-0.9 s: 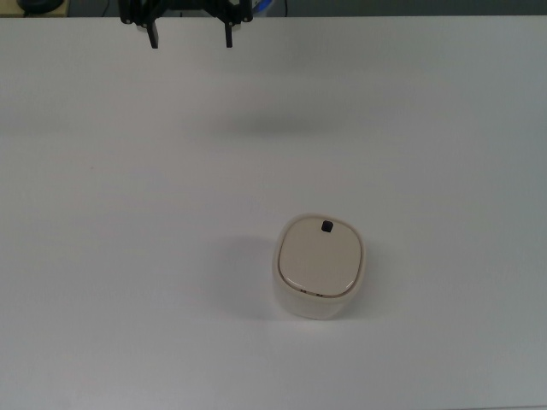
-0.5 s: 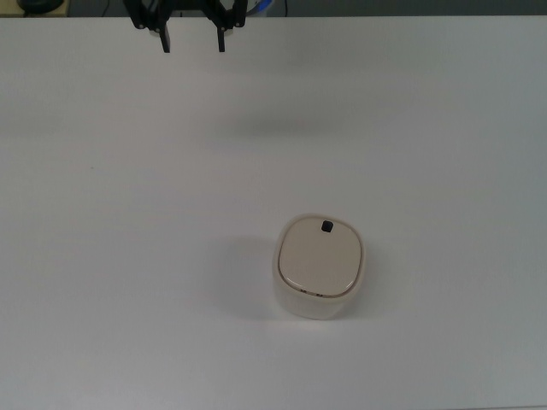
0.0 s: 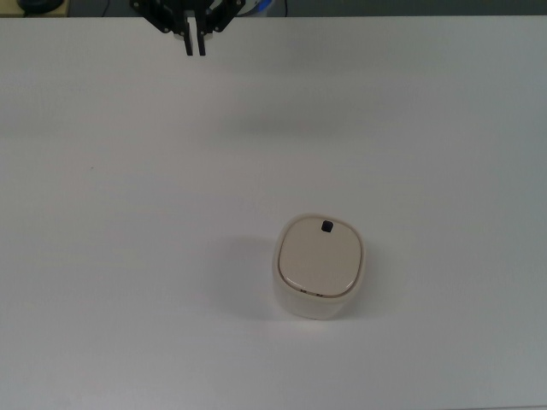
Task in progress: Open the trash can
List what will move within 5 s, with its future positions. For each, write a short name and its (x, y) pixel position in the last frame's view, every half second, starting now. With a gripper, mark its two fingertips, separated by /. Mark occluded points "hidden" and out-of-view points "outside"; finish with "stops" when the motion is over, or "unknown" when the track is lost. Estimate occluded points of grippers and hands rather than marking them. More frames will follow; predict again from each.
beige trash can lid: (320, 256) (320, 256) (320, 256) (320, 256) (320, 256) (320, 256) (320, 256) (320, 261) (318, 271) stops
gripper: (192, 52)/(205, 52) (221, 71)/(221, 71) (270, 157)/(271, 157) (315, 193)/(315, 193) (338, 225)/(339, 225) (336, 234)/(337, 234) (334, 237)/(335, 237) (341, 231)/(341, 231) (336, 185)/(337, 185) (288, 118)/(289, 118) (270, 82)/(271, 82)

